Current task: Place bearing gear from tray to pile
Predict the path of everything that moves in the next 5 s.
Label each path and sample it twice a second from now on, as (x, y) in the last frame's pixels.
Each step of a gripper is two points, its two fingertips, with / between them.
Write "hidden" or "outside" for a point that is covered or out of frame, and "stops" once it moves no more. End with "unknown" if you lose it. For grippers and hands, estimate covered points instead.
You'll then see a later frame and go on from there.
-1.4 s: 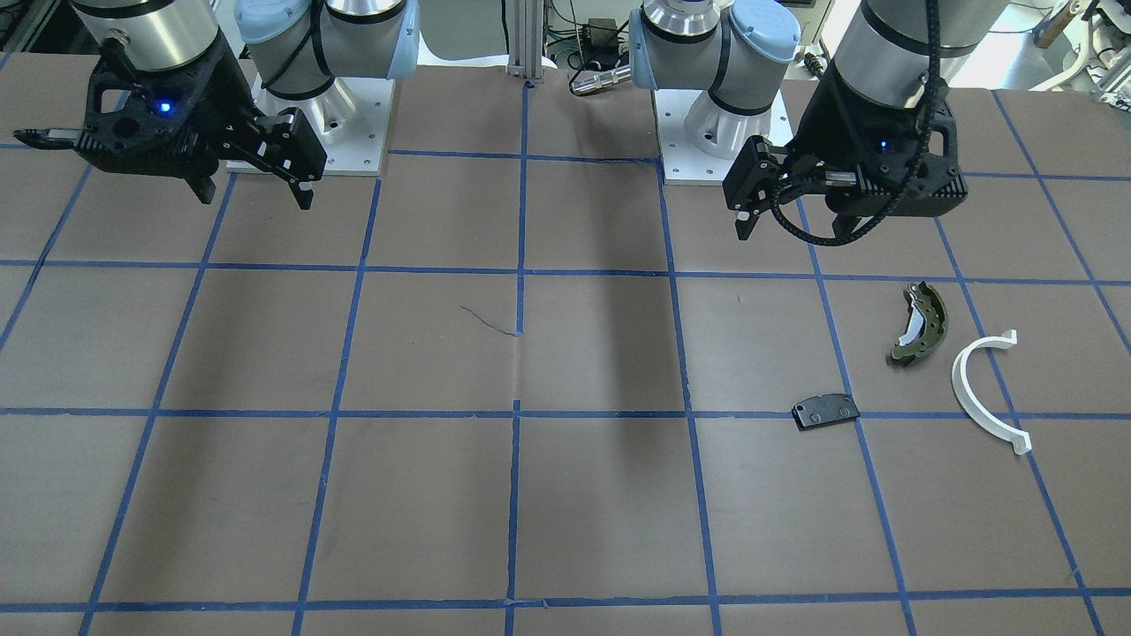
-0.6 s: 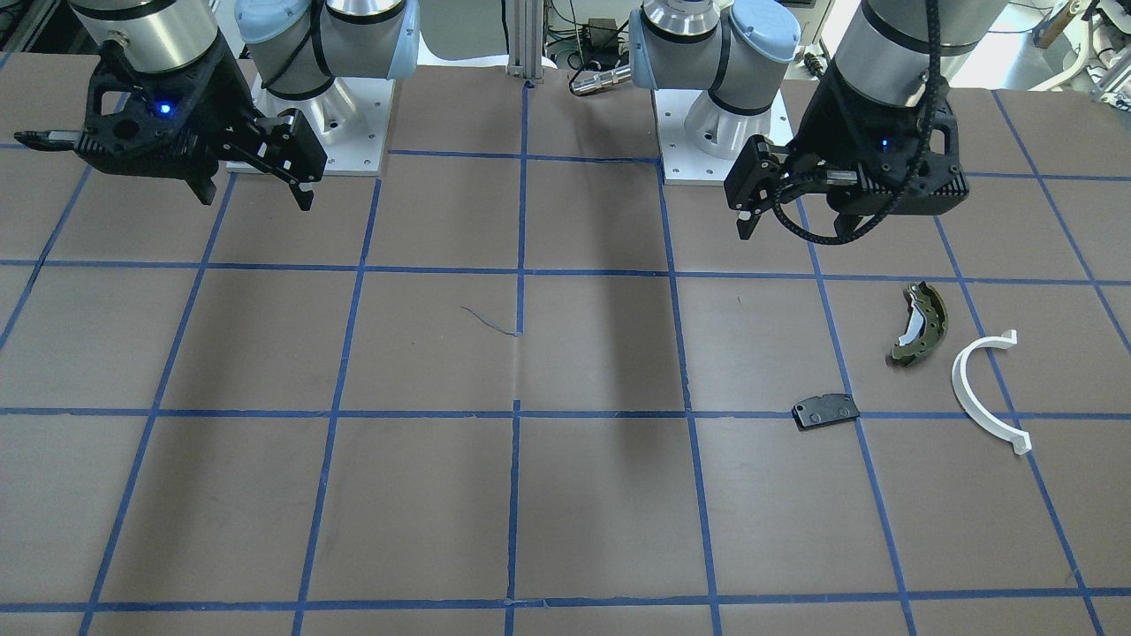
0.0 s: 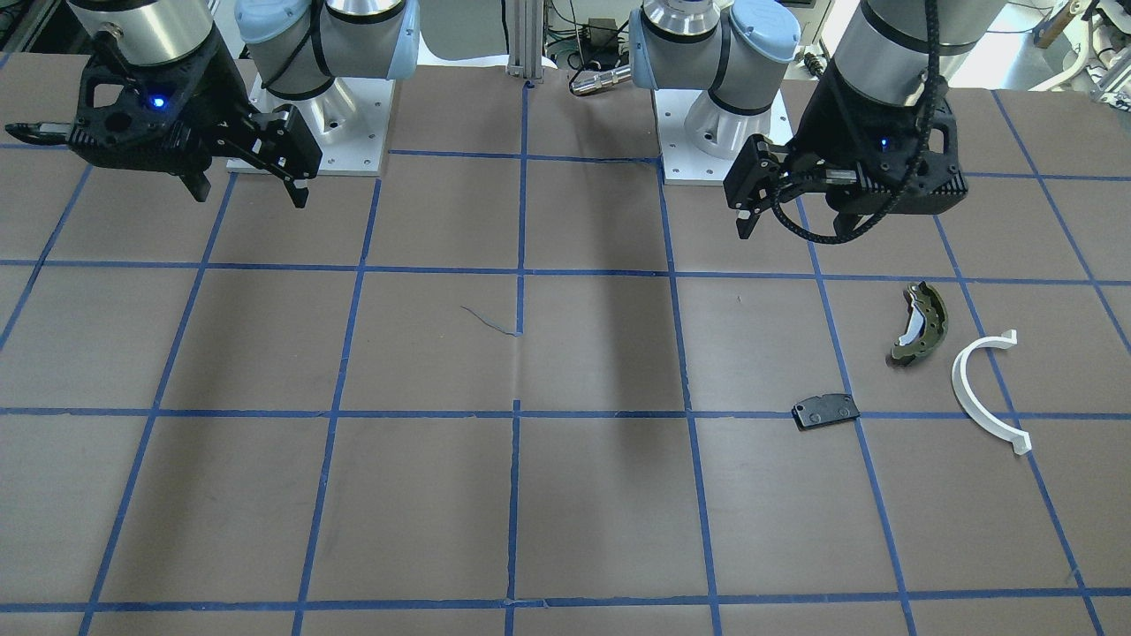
robot's left gripper: (834, 234)/(745, 233) (834, 233)/(745, 233) (834, 233)/(745, 232) (835, 233)/(746, 232) (835, 233)/(746, 232) (838, 234)/(749, 232) (809, 243)/(773, 243) (791, 241)/(791, 241) (791, 240)/(790, 240) (807, 238)/(769, 239) (835, 230)/(747, 231)
robot's right gripper: (300, 201)/(209, 195) (295, 204)/(205, 198) (226, 219)/(137, 206) (99, 235)/(7, 230) outside outside outside outside outside outside outside

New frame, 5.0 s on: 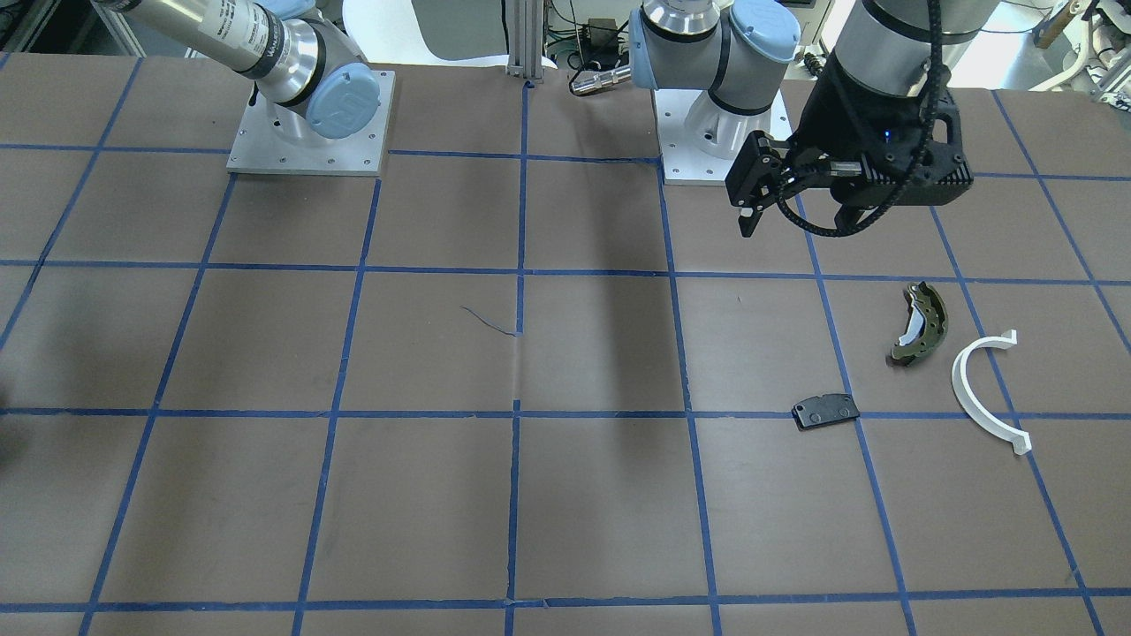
robot's right gripper: outside outside outside outside outside (21, 356)/(0, 358) (209, 351)/(190, 351) (379, 361)/(361, 360) (510, 357)/(493, 355) (572, 342)/(556, 340) (579, 349)/(535, 344)

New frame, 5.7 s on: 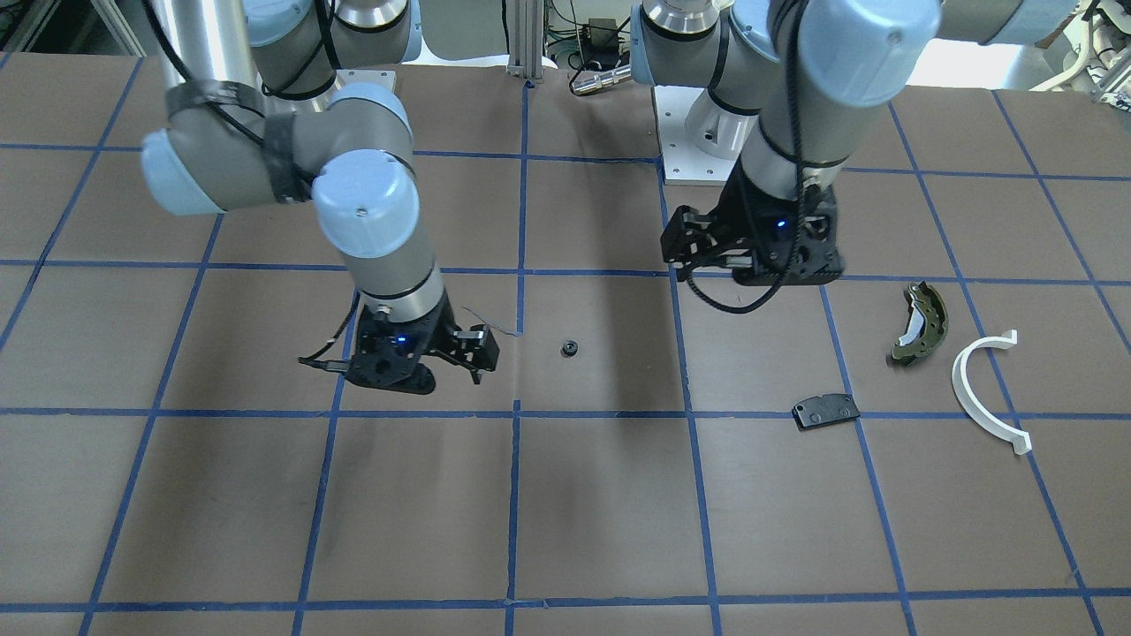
robot's left gripper: (716, 294)/(644, 297) (637, 322)/(576, 327) (617, 332)/(558, 336) (604, 344)/(547, 347) (590, 351)/(559, 352) (585, 355)/(570, 355) (707, 379)/(692, 380) (821, 383)/(805, 384) (852, 372)/(837, 372) (852, 369)/(828, 368) (879, 356)/(817, 356)
robot's right gripper: (425, 374)/(357, 365) (252, 354)/(176, 350) (77, 326)/outside outside outside outside outside outside outside outside outside

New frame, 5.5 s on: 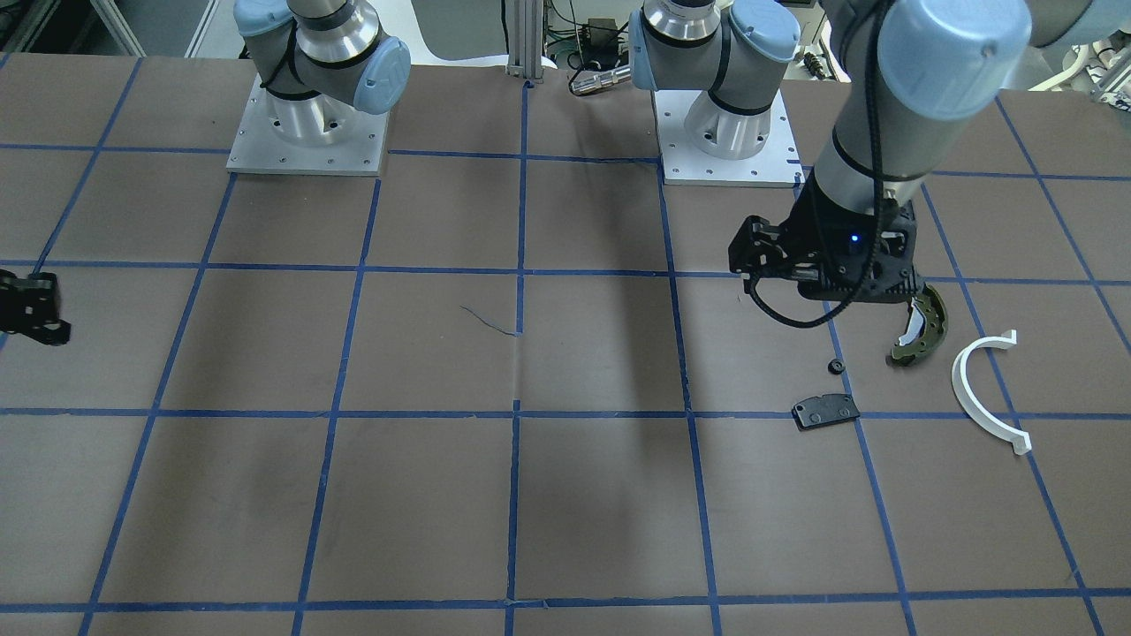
robot's left gripper: (834, 293)/(751, 289) (800, 259)/(714, 250) (799, 259)/(713, 250) (798, 261)/(712, 252) (798, 260)/(712, 252) (799, 260)/(714, 252) (788, 266)/(705, 257) (735, 292)/(662, 287) (637, 332)/(574, 334) (604, 326)/(545, 328) (603, 329)/(546, 332)
robot's right gripper: (64, 333)/(52, 336) (216, 337)/(205, 337) (358, 338)/(348, 338) (476, 332)/(466, 332) (573, 327)/(564, 328) (596, 332)/(584, 333) (604, 352)/(548, 356) (502, 366)/(433, 364) (400, 308)/(325, 303) (346, 260)/(268, 254) (331, 243)/(250, 237)

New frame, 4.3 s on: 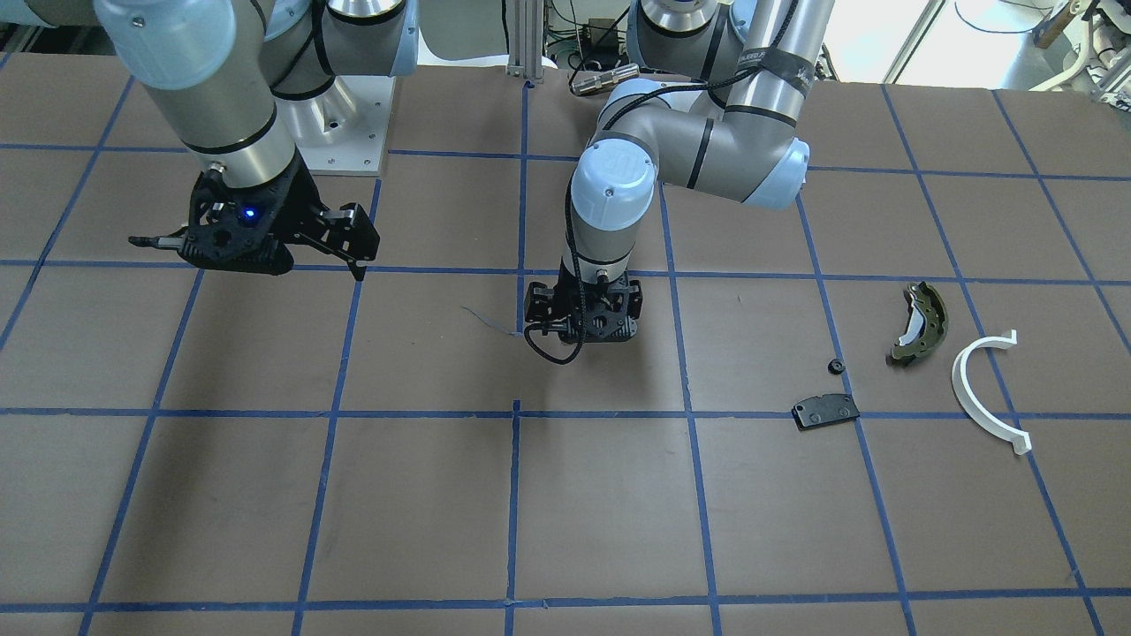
robot's left gripper: (608, 331)/(547, 332) (604, 326)/(546, 329) (600, 332)/(547, 335) (579, 338)/(564, 339) (584, 349)/(568, 350) (633, 334)/(615, 334) (758, 317)/(740, 316) (881, 310)/(865, 307) (879, 329)/(865, 326) (862, 346)/(848, 343) (879, 349)/(840, 341)
robot's right gripper: (362, 275)/(285, 270) (337, 247)/(258, 242) (322, 240)/(240, 232) (316, 238)/(233, 228) (315, 227)/(233, 218) stops

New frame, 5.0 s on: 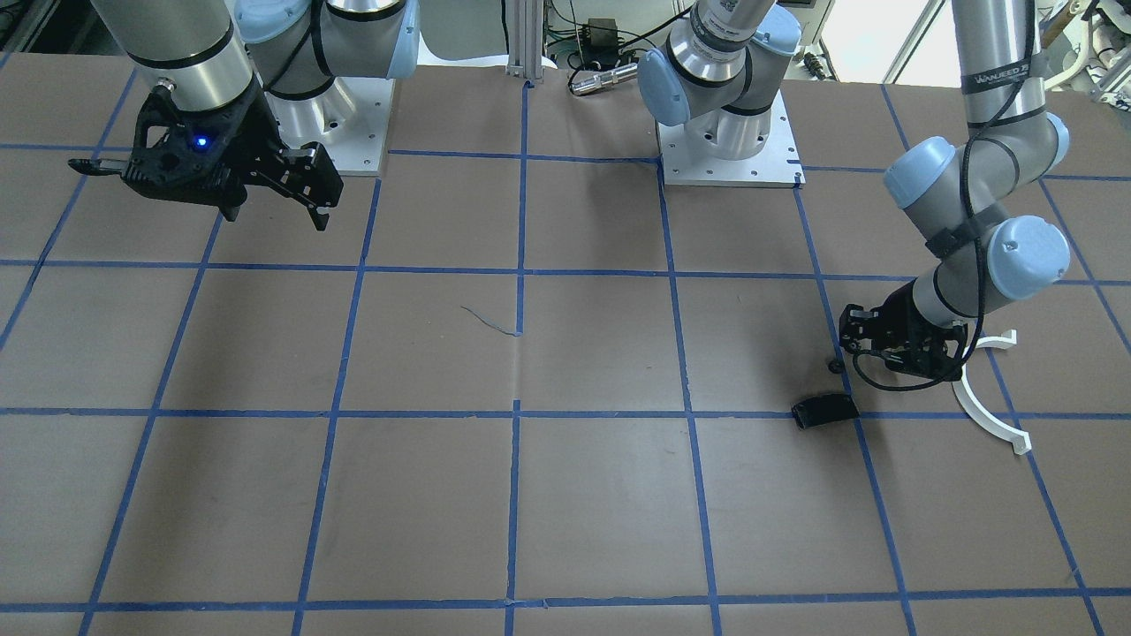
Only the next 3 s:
robot's left gripper: (876, 349)/(841, 342) (903, 332)/(842, 320) (927, 259)/(845, 243) (855, 233)/(770, 232) (790, 243)/(707, 244) (804, 253)/(721, 251) (804, 247)/(722, 245)

